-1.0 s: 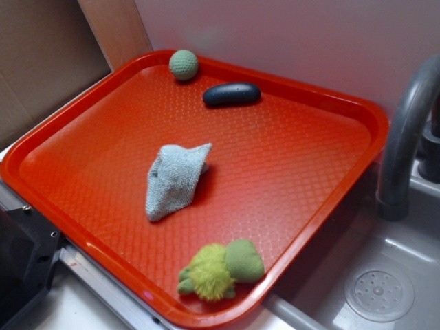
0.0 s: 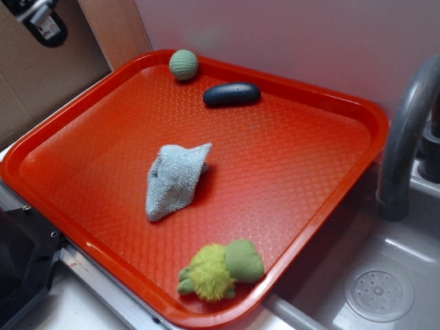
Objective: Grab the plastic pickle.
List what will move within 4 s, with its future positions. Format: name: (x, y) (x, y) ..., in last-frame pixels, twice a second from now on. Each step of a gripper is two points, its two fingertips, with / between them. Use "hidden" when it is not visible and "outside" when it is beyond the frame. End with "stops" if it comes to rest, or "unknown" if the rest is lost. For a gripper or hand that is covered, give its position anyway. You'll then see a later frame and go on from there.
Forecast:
dark green plastic pickle: (232, 94) (232, 94) (232, 94) (232, 94) (232, 94) (232, 94) (200, 81) (160, 65) (93, 27)
robot's right gripper: (55, 18)/(68, 28) (55, 18)/(68, 28) (126, 46)/(135, 62) (181, 63)/(194, 90) (216, 72)/(228, 100) (237, 80)/(249, 106) (229, 101)/(237, 120) (205, 112)/(213, 129) (99, 32)/(118, 31)

